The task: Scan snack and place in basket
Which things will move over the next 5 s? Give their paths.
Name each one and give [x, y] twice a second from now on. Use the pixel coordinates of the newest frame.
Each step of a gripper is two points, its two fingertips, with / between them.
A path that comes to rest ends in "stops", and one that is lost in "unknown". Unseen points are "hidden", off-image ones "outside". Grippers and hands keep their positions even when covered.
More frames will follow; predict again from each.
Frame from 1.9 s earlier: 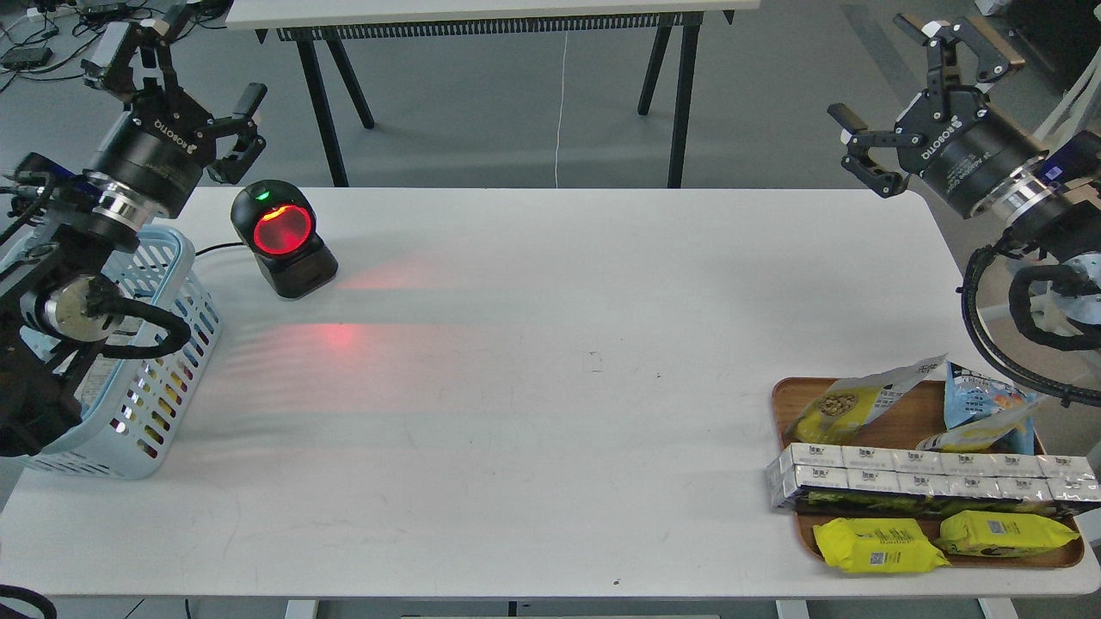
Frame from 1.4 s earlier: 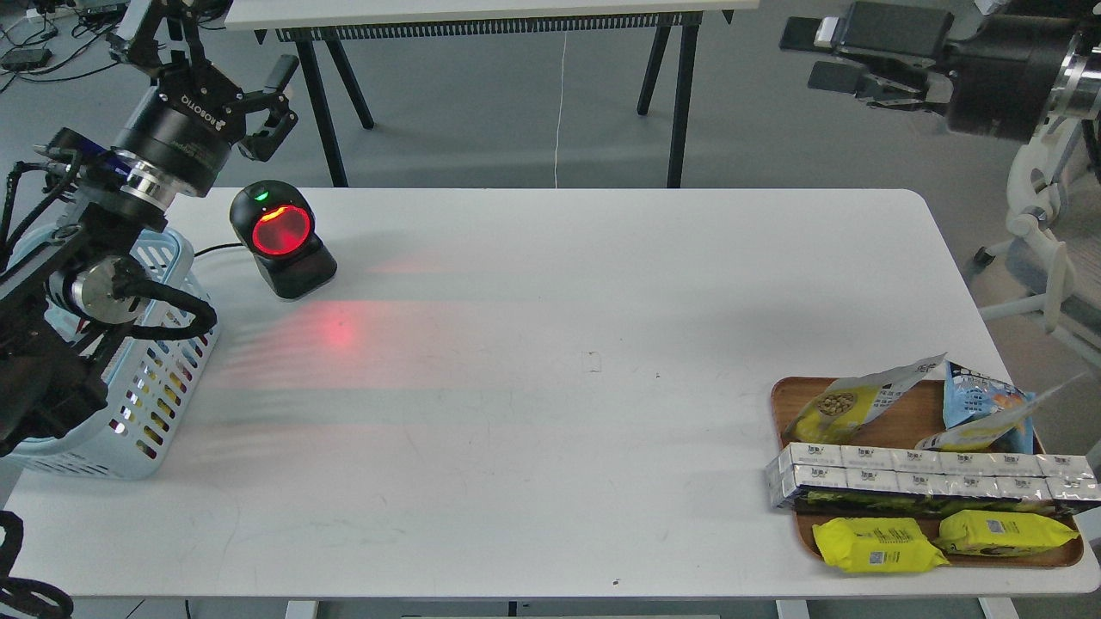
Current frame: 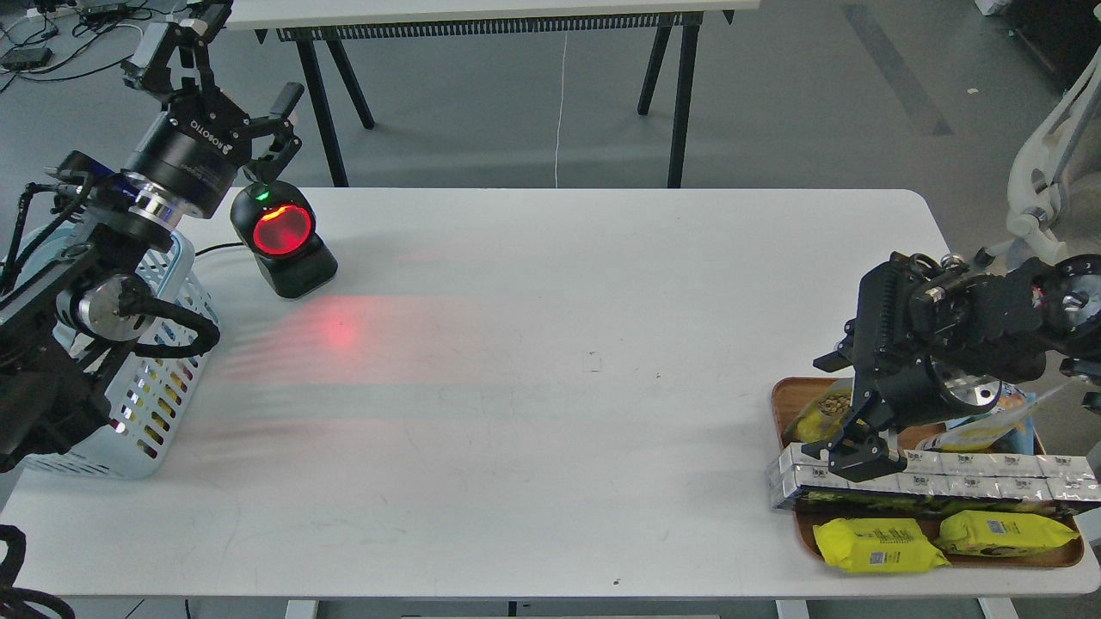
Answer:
yellow and white snack pouch: [857, 404] [857, 404] [853, 390] [801, 338] [663, 345] [524, 391] [481, 417] [485, 426] stops
robot's left gripper: [244, 22]/[306, 94] [260, 34]/[320, 104] [260, 41]/[319, 110] [261, 43]/[320, 111] [266, 43]/[325, 112] [267, 44]/[326, 113] [270, 37]/[330, 106] outside/[320, 65] outside outside [474, 403]/[435, 342]
robot's right gripper: [815, 441]/[826, 362] [834, 420]/[846, 365] [847, 361]/[847, 361] [844, 314]/[844, 314] [662, 324]/[662, 324] [513, 353]/[513, 353] [474, 409]/[473, 323] [493, 104]/[552, 52] outside [1029, 6]/[941, 82] [1029, 12]/[937, 83]

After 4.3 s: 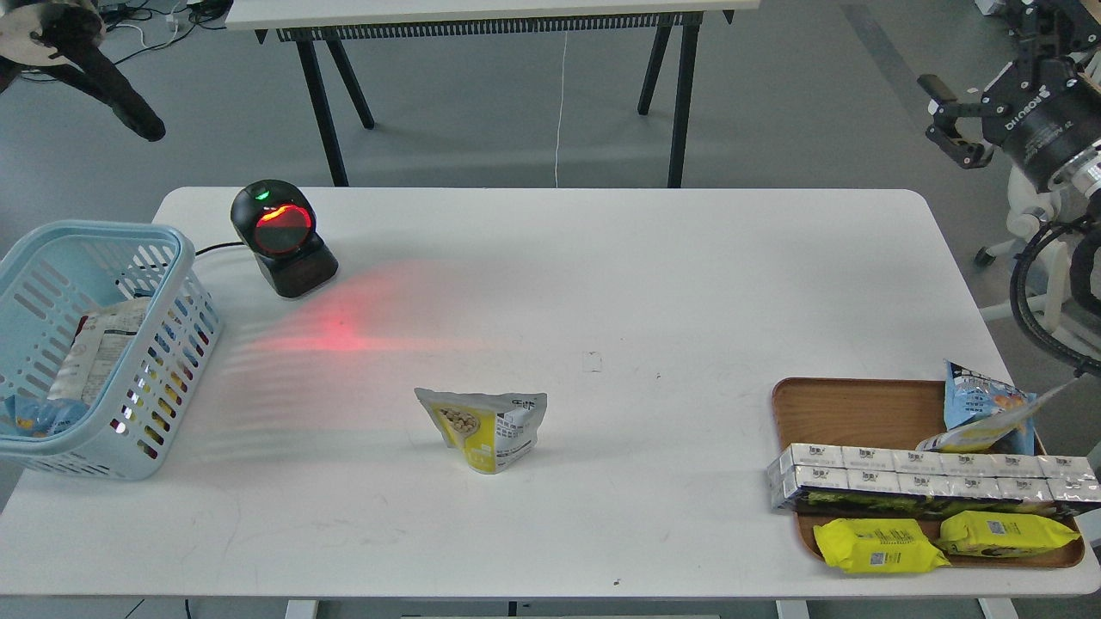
yellow and white snack pouch: [485, 426] [485, 426] [485, 426] [486, 427] [489, 427] [467, 362] [372, 288] [279, 215] [172, 154] [29, 167] [56, 252]
robot's left gripper: outside [498, 380]/[454, 325] [495, 430]/[466, 362] [511, 430]/[499, 402] [511, 416]/[511, 416] [496, 341]/[496, 341] [375, 179]/[375, 179] [291, 189]/[291, 189] [175, 90]/[175, 90] [2, 120]/[2, 120] [56, 211]/[55, 211]
robot's right gripper: outside/[933, 62] [1025, 12]/[932, 84] [1034, 23]/[942, 93] [1035, 40]/[945, 108] [1053, 43]/[961, 111] [1079, 44]/[984, 113] stops

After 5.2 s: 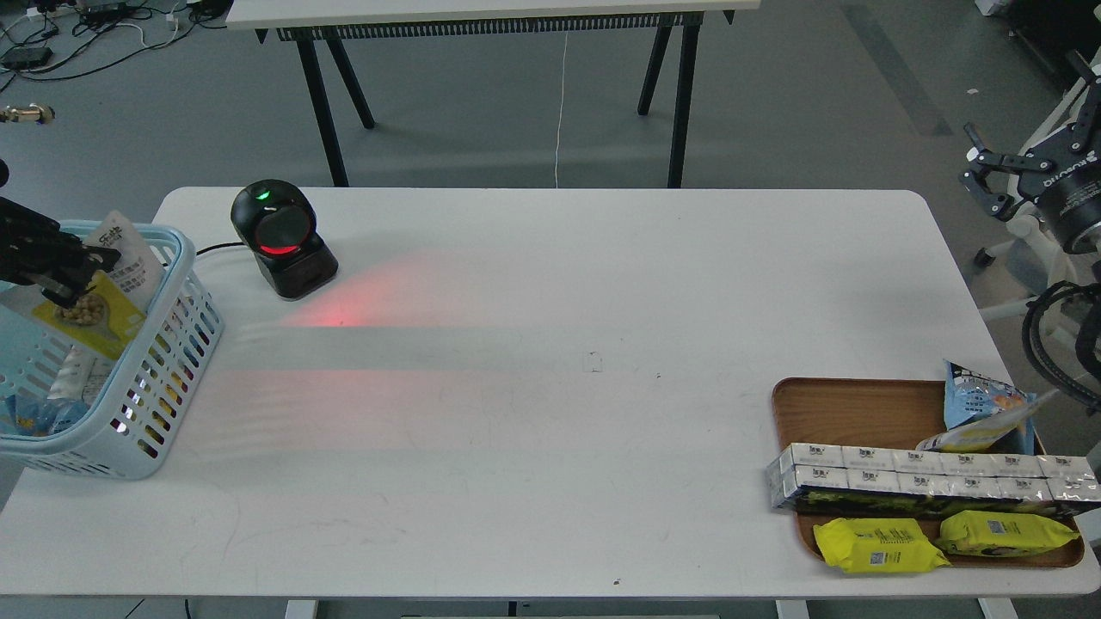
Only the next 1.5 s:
yellow and white snack pouch: [95, 289] [111, 297] stops
robot's left gripper: [111, 253]/[109, 251] [154, 217]/[97, 168] outside outside/[374, 16]
robot's right gripper: [1079, 46]/[983, 114] [1078, 47]/[982, 115] outside/[989, 12] outside/[900, 29]

